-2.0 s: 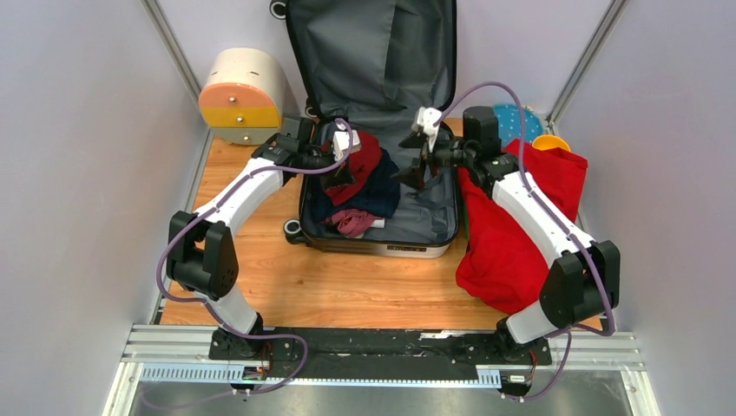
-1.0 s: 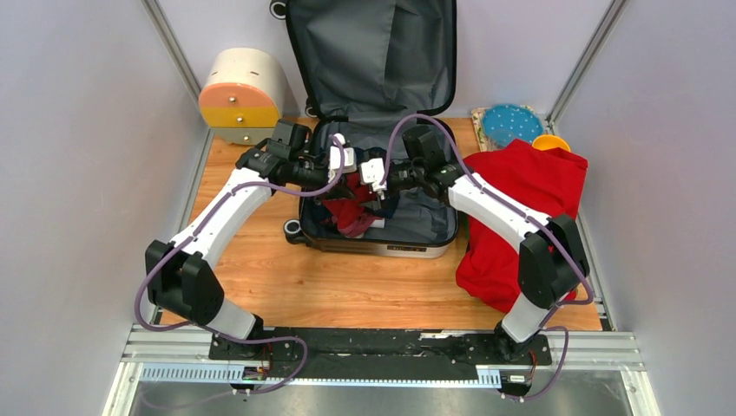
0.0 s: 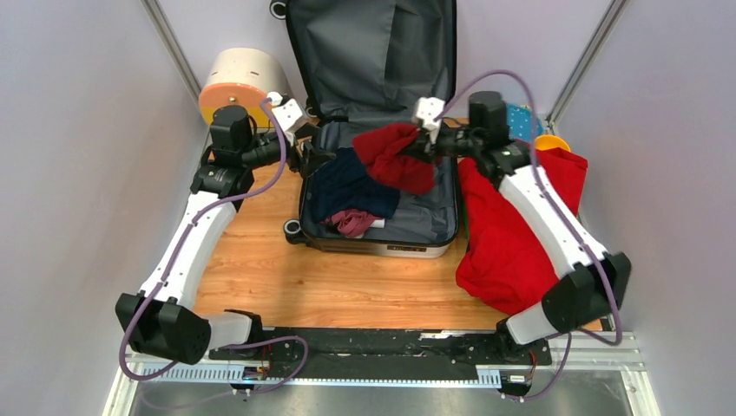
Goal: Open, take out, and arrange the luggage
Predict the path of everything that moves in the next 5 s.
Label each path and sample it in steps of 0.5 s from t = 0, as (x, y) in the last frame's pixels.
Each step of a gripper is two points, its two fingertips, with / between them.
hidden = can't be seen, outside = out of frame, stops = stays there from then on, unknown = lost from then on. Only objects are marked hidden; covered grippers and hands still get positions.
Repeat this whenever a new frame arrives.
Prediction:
dark red garment: (394, 157) (471, 194) (489, 258) (517, 214) (515, 204) stops
navy blue garment: (358, 184) (358, 184) (358, 184) (358, 184) (358, 184) (357, 184) (356, 183) (356, 183) (353, 181) (348, 180) (343, 179)
robot's left gripper: (321, 131)/(335, 153) (325, 149)/(338, 171) (332, 161)/(343, 184) (332, 164)/(344, 186) (339, 187)/(351, 206) (358, 185)/(369, 206) (380, 195)/(385, 217) (383, 198)/(384, 200) (377, 184)/(378, 186) (378, 181)/(378, 183) (372, 173)/(372, 175)
robot's right gripper: (396, 149)/(396, 147) (479, 187)/(480, 183) (488, 246)/(490, 243) (522, 189)/(524, 188) (516, 184)/(532, 171) (514, 154)/(542, 143) (471, 174)/(493, 167) (457, 186)/(476, 171) (399, 202)/(404, 169) (374, 202)/(375, 169) (364, 183)/(366, 170)

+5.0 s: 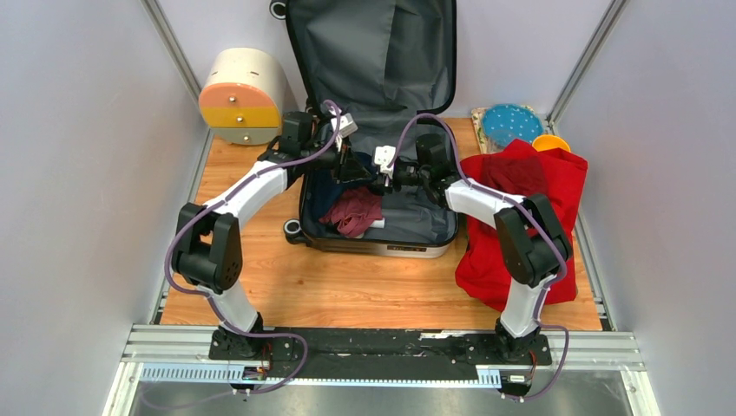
navy blue garment: (343, 179) (344, 178) (354, 166) (379, 158) (439, 183) (490, 233) (504, 251) (509, 241) (514, 231) stops
robot's left gripper: (371, 172)/(372, 174) (328, 165)/(338, 176) (320, 186)/(336, 202) (331, 174)/(331, 174) (398, 155)/(398, 155) (464, 227)/(464, 227) (495, 211)/(495, 211) (499, 194)/(499, 194) (471, 169)/(480, 185) (365, 155)/(379, 168) (331, 178)/(349, 186)
robot's right gripper: (364, 182)/(365, 171) (365, 172)/(366, 167) (364, 159)/(366, 154) (376, 153)/(378, 148) (472, 136)/(477, 130) (520, 224)/(528, 219) (549, 219)/(557, 218) (557, 200)/(562, 200) (548, 184)/(577, 182) (519, 180)/(547, 173) (502, 188)/(527, 182)

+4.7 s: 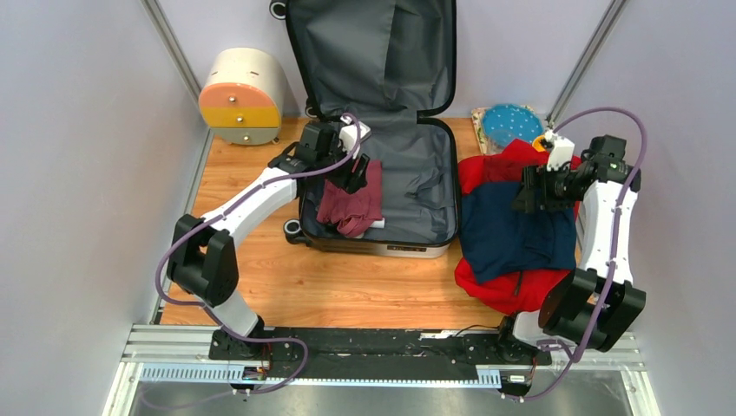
dusty pink garment: (351, 197) (351, 197) (350, 195) (349, 194) (347, 192) (371, 173) (385, 169) (457, 205) (532, 250) (528, 228) (529, 233)
robot's left gripper: (351, 171)/(366, 182) (321, 177)/(341, 183) (324, 174)/(346, 177) (335, 180)/(339, 180) (351, 165)/(351, 165) (365, 160)/(365, 160) (386, 161)/(386, 161) (471, 190)/(471, 190) (526, 235)/(526, 235) (517, 201)/(517, 201) (493, 198)/(507, 218)
robot's right gripper: (511, 206)/(536, 202) (478, 171)/(502, 163) (415, 174)/(436, 168) (414, 171)/(435, 166) (420, 174)/(440, 164) (410, 200)/(421, 177) (409, 168)/(409, 167) (502, 168)/(504, 167) (572, 230)/(574, 230) (564, 197)/(565, 197) (543, 188)/(571, 182)

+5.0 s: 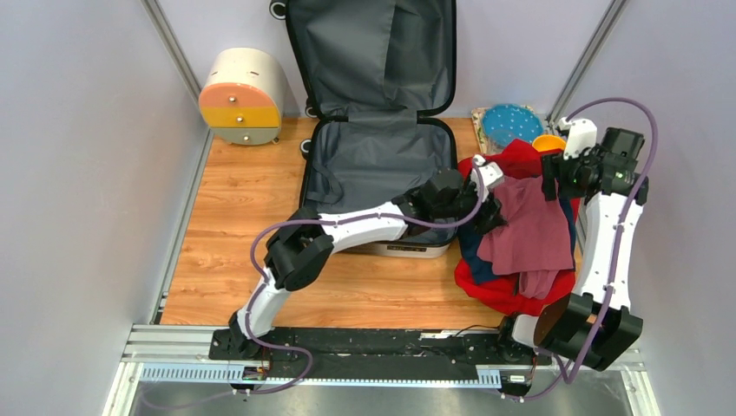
dark red garment: (514, 200) (516, 200) (518, 201) (533, 201) hidden hidden hidden hidden hidden hidden hidden
navy blue garment: (516, 226) (517, 228) (517, 229) (536, 231) (546, 236) (552, 238) stops
dusty pink garment: (529, 233) (529, 236) (530, 238) (549, 237) (568, 239) (578, 241) stops
large bright red garment: (521, 226) (522, 226) (523, 226) (538, 226) (551, 228) (557, 230) stops
robot's left gripper: (492, 198)/(506, 218) (404, 163)/(415, 183) (366, 191)/(377, 202) (357, 191)/(369, 199) (344, 196)/(358, 208) (283, 157)/(300, 161) (265, 142)/(283, 144) (229, 128)/(244, 125) (219, 94)/(230, 93) (224, 100)/(233, 99) (235, 107)/(235, 107)
robot's right gripper: (543, 187)/(572, 181) (493, 194)/(516, 174) (472, 241)/(484, 218) (499, 249)/(510, 224) (522, 245)/(537, 222) (504, 206)/(525, 181) (436, 192)/(450, 171) (426, 188)/(439, 171) (424, 182)/(438, 165) stops

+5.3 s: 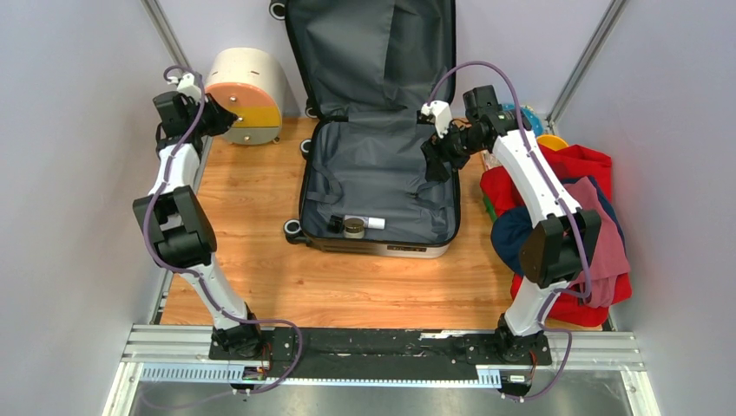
robot's left gripper: (234, 116)/(235, 116) (224, 98)/(232, 95) (224, 96)/(233, 93) (230, 97)/(237, 95) (234, 98)/(239, 96) (233, 110)/(238, 108) (225, 116)/(242, 112) (195, 55)/(219, 69) (202, 67)/(221, 84) (206, 66)/(220, 85) (217, 69)/(223, 79)

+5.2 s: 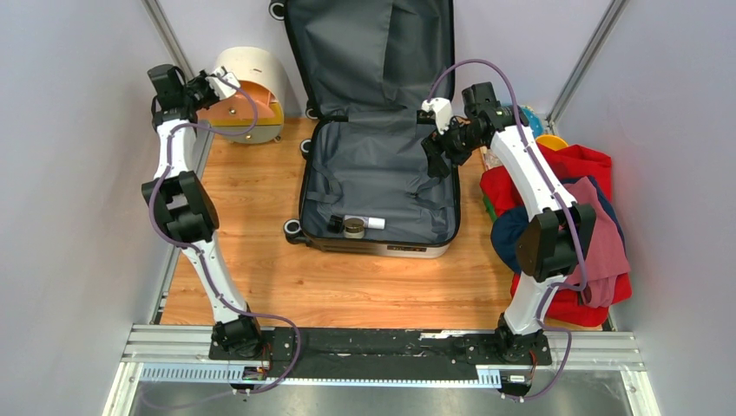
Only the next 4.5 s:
cream rounded drawer box: (245, 97) (245, 97) (245, 97) (245, 97) (245, 97) (245, 98) (245, 98) (237, 103) (224, 113) (223, 115)
orange drawer: (236, 103) (236, 106) (236, 106) (236, 107) (236, 109) (237, 111) (237, 111) (237, 113) (238, 116) (241, 119)
robot's left gripper: (224, 79)/(224, 79) (219, 76)/(219, 76) (199, 55)/(214, 64) (213, 81)/(223, 80) (222, 98)/(232, 97) (215, 84)/(229, 84) (222, 92)/(237, 99) (226, 105)/(238, 113) (243, 110)/(243, 110) (244, 117)/(244, 117)
robot's right gripper: (430, 175)/(446, 158) (430, 174)/(446, 157) (429, 174)/(446, 157) (429, 173)/(445, 157) (427, 173)/(443, 157) (420, 176)/(434, 161) stops

